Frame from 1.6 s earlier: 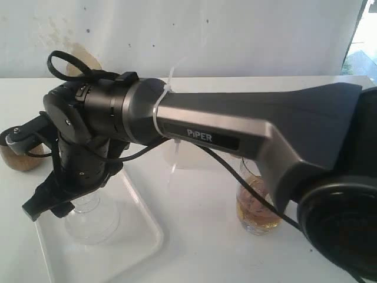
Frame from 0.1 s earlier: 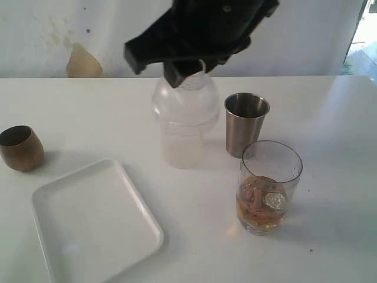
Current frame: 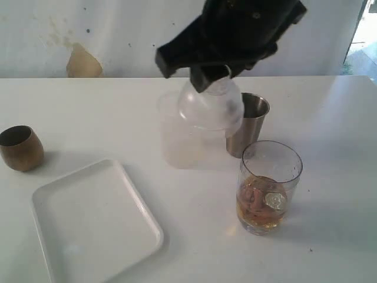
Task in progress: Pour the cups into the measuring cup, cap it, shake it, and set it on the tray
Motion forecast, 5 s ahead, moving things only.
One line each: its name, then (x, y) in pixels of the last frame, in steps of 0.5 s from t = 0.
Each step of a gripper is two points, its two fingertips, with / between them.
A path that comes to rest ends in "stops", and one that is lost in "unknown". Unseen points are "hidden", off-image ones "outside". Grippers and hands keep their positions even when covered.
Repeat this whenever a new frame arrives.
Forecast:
clear domed shaker lid: (211, 103) (237, 123) (264, 143) (274, 153) (274, 154) (277, 152) stops
robot's right gripper: (198, 83)/(228, 71) (264, 119)/(292, 110) (258, 128)/(286, 120) (263, 135)/(291, 125) (265, 142)/(293, 132) (269, 148)/(304, 132) (266, 130)/(300, 113) (284, 101)/(285, 101) (288, 111)/(288, 111) (286, 123)/(286, 123) (286, 134)/(286, 134)

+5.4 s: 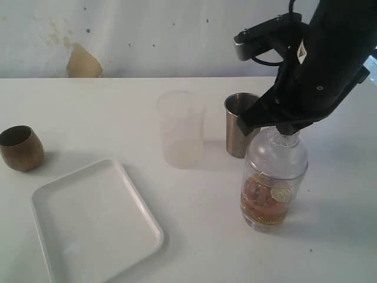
clear domed shaker lid: (278, 151) (278, 151) (278, 151) (278, 151) (278, 151) (278, 151) (278, 151) (278, 150) (279, 147) (279, 138) (280, 123)
clear shaker cup with amber drink: (272, 186) (272, 186) (272, 186) (272, 186) (272, 186) (272, 186) (272, 186) (272, 184) (272, 182) (270, 175) (268, 165)
robot's right gripper: (285, 136)/(285, 136) (280, 117)/(280, 117) (276, 76)/(304, 63) outside (269, 138)/(334, 113) (256, 196)/(312, 170) (244, 200)/(297, 181) (241, 196)/(292, 177) (237, 189)/(288, 173) (240, 185)/(291, 170) (245, 180)/(288, 168)

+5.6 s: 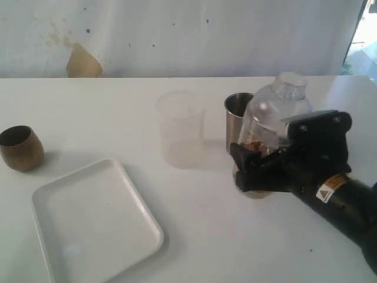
clear domed shaker lid: (280, 104) (246, 98) (229, 98) (221, 92) (239, 69) (256, 47) (269, 24) (271, 4) (245, 2) (247, 1) (244, 0)
clear shaker cup with amber drink: (265, 153) (240, 158) (225, 160) (217, 154) (231, 135) (245, 115) (260, 91) (268, 68) (253, 63) (261, 56) (262, 52)
robot's right gripper: (230, 151)/(274, 139) (202, 161)/(246, 135) (195, 161)/(241, 132) (178, 147)/(227, 118) (196, 127)/(246, 104) (206, 114)/(257, 95) (213, 97)/(264, 81) (234, 76)/(281, 60) (221, 56)/(266, 34) (229, 60)/(268, 42) (240, 70)/(275, 43)

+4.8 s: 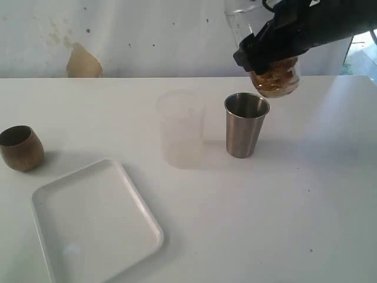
clear domed shaker lid: (249, 0) (238, 1) (229, 5) (221, 13) (217, 24) (217, 40) (211, 46) (204, 50) (221, 48) (217, 49) (215, 51)
clear shaker cup with amber drink: (266, 51) (257, 52) (253, 52) (256, 50) (261, 52) (263, 63) (257, 64) (254, 64) (270, 64) (268, 62) (266, 60)
robot's right gripper: (239, 59)/(276, 32) (240, 61)/(274, 31) (235, 57)/(269, 28) (232, 55)/(262, 19) (241, 59)/(264, 18) (245, 74)/(263, 34) (231, 79)/(244, 36) (235, 80)/(245, 37) (248, 81)/(259, 38) (250, 79)/(259, 36) (250, 77)/(255, 33)

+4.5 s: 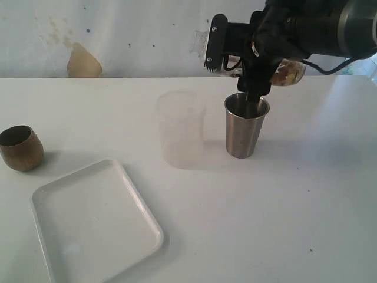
clear domed shaker lid: (217, 49) (215, 51) (213, 54) (214, 55) (214, 60) (212, 60) (211, 61) (204, 65) (194, 28) (187, 4) (188, 0)
clear shaker cup with amber drink: (268, 62) (266, 60) (265, 58) (265, 57) (263, 59) (262, 56) (260, 53) (254, 52) (245, 50) (204, 36) (196, 33)
robot's right gripper: (250, 79)/(259, 36) (250, 77)/(255, 33) (251, 76)/(252, 32) (253, 74)/(253, 30) (252, 78)/(250, 35) (252, 77)/(246, 35) (254, 72)/(246, 30) (245, 76)/(237, 33) (218, 58)/(236, 13) (170, 33)/outside (173, 32)/outside

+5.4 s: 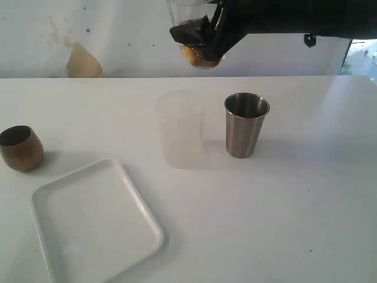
clear domed shaker lid: (190, 0) (216, 0) (241, 9) (262, 22) (240, 35) (221, 45) (214, 51) (212, 56) (211, 60) (207, 60) (204, 61)
clear shaker cup with amber drink: (198, 32) (221, 32) (250, 49) (279, 73) (272, 71) (260, 66) (257, 60) (258, 55) (260, 51) (256, 48) (253, 45)
robot's right gripper: (173, 32)/outside (182, 28)/outside (223, 53)/(254, 28) (253, 79)/(286, 51) (247, 83)/(273, 46) (244, 80)/(258, 37) (242, 78)/(252, 34) (247, 73)/(251, 30) (247, 70)/(246, 29) (243, 67)/(239, 26) (242, 65)/(236, 24)

